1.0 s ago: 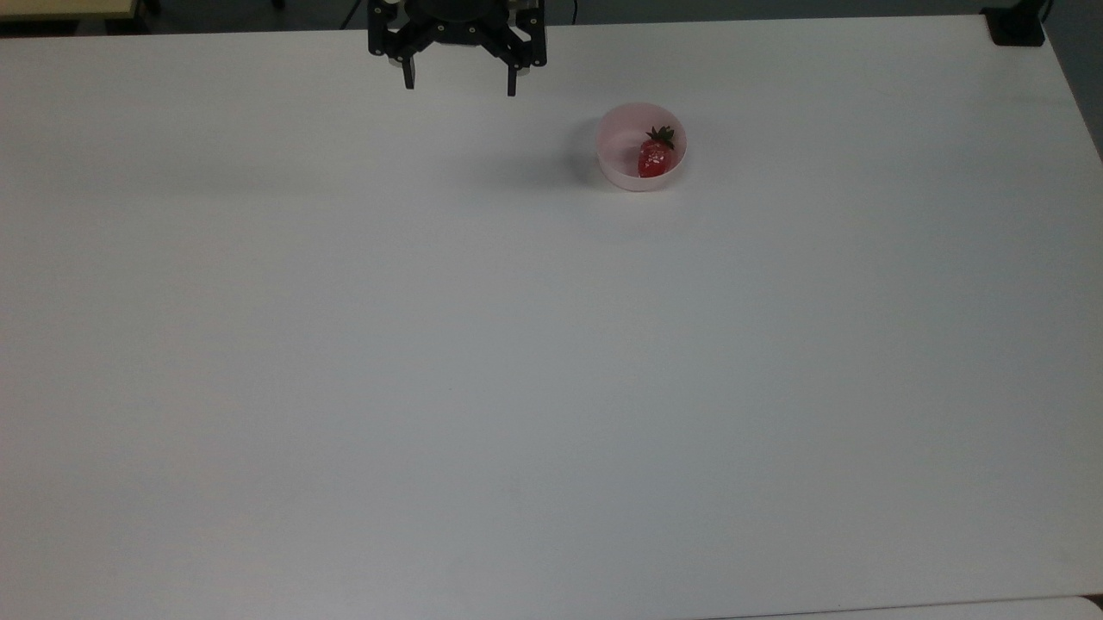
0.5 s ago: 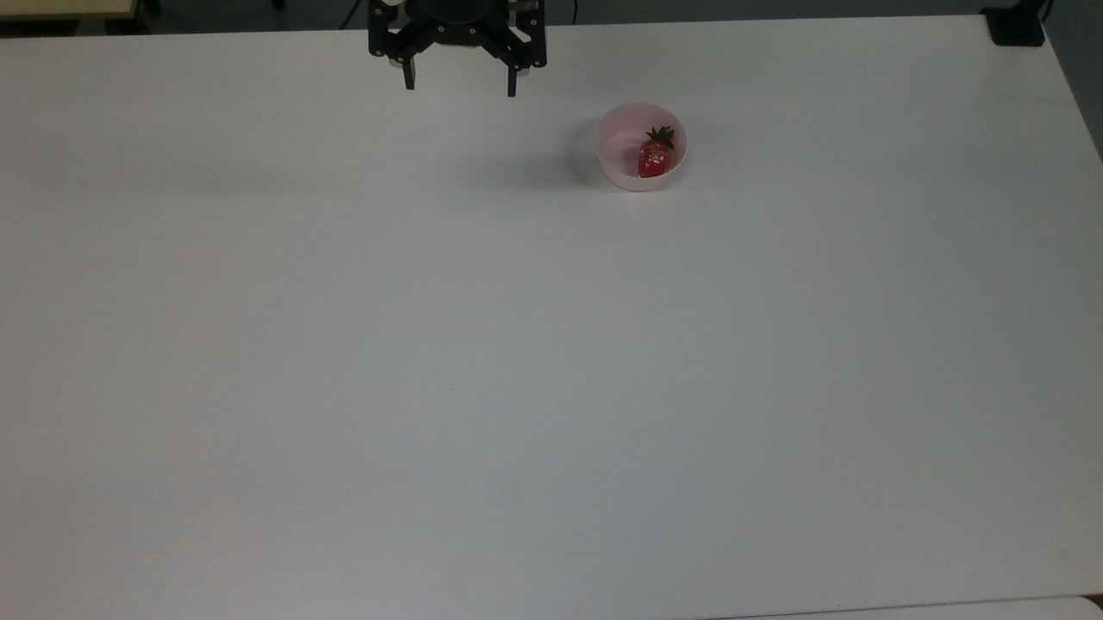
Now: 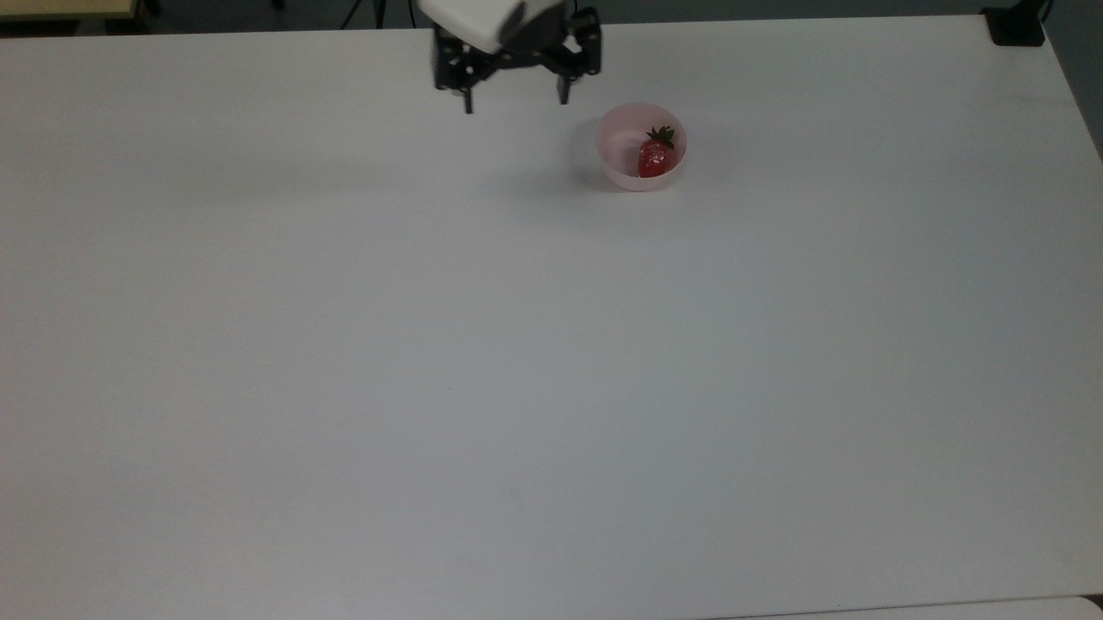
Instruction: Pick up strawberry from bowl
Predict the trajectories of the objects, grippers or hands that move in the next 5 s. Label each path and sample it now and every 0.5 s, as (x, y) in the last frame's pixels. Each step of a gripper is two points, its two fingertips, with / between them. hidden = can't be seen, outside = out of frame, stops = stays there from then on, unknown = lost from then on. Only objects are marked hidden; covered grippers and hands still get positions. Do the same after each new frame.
red toy strawberry: (655, 153) (655, 153) (655, 153) (656, 153) (660, 153) (657, 156) (650, 152) (632, 144) (570, 161) (429, 255) (407, 307)
pink plastic bowl: (641, 146) (641, 146) (641, 146) (641, 146) (641, 144) (636, 144) (620, 146) stops
gripper: (472, 105)/(559, 95) (578, 117)/(638, 93) (598, 138)/(648, 115) (636, 141)/(683, 118) (642, 153)/(684, 133) (638, 158)/(678, 140) (641, 158)/(662, 148) (627, 144)/(652, 135) (558, 159)/(586, 150) (403, 276)/(432, 271) (378, 315)/(431, 306)

